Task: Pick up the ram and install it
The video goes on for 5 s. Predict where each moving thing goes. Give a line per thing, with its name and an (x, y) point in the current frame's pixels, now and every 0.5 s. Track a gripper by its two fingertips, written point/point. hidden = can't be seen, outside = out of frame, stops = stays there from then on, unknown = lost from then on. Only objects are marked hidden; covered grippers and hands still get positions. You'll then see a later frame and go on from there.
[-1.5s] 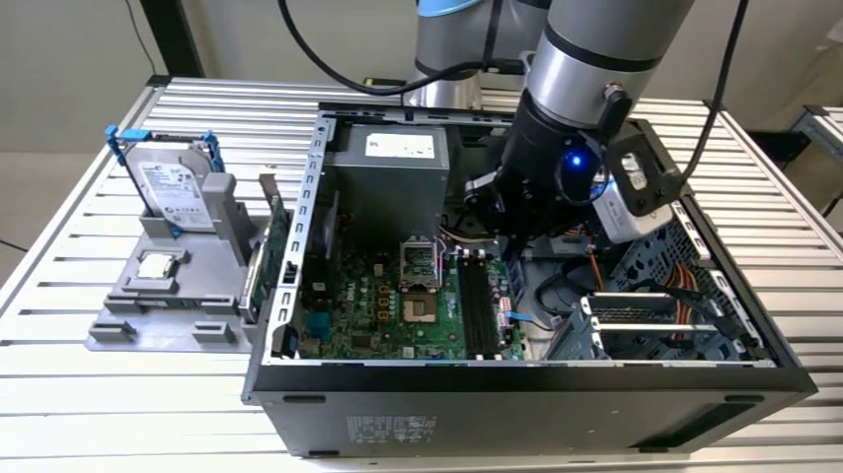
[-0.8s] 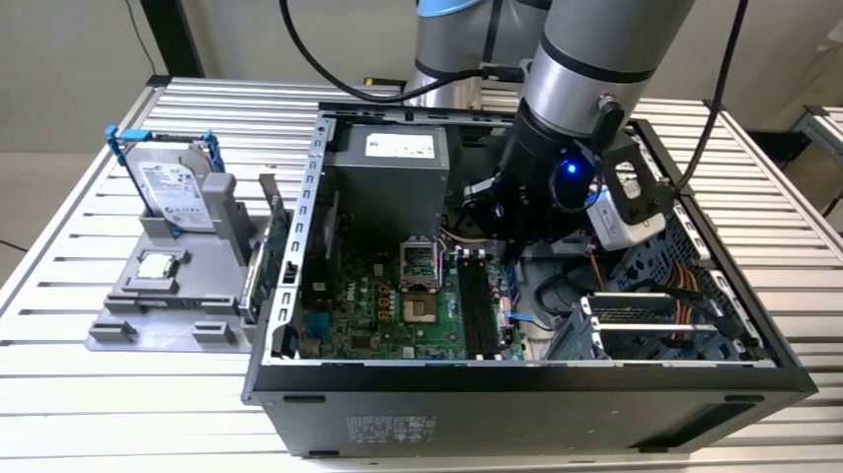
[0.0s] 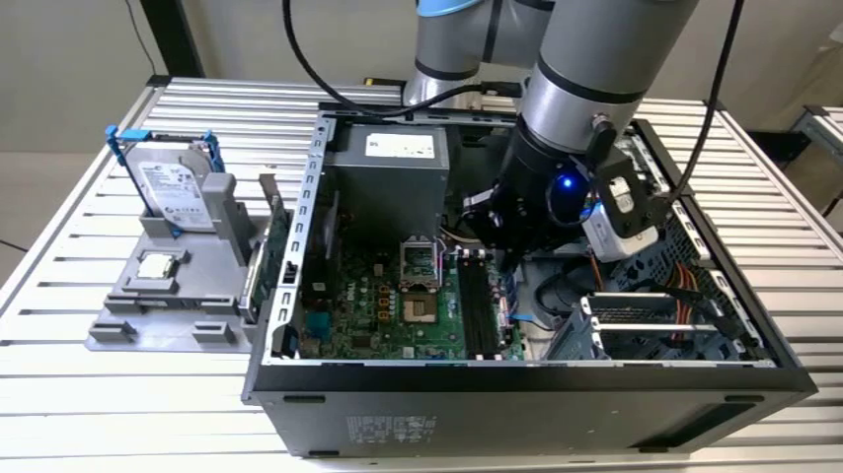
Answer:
RAM stick: (504, 282) (503, 286) (502, 290) (501, 294) (501, 296) (501, 299) (501, 301) stops
gripper: (506, 267)/(506, 267) (504, 272)/(504, 272) (503, 277)/(503, 277) (502, 281)/(502, 281) (501, 283)/(501, 283) (500, 287)/(500, 287) (499, 290)/(499, 290) (498, 292)/(498, 292) stops

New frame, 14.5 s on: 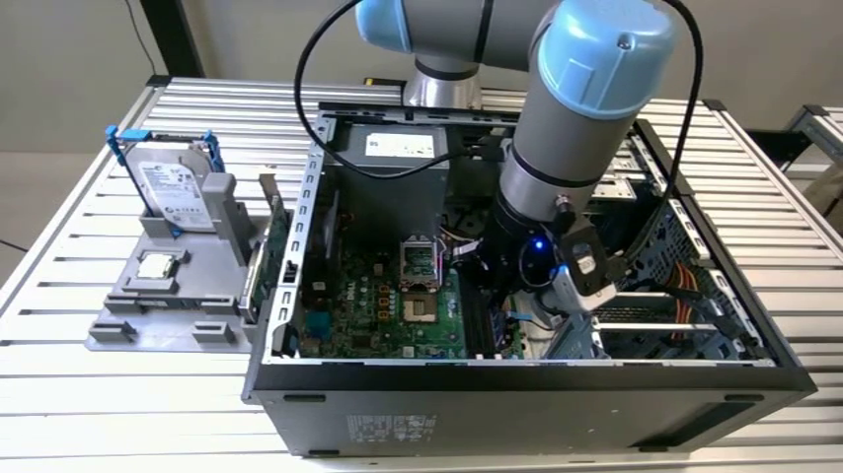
gripper: (493, 302)/(493, 302) (493, 303)/(493, 303) (531, 299)/(460, 295) (535, 291)/(462, 287) (540, 281)/(465, 277) (506, 283)/(495, 282) stops

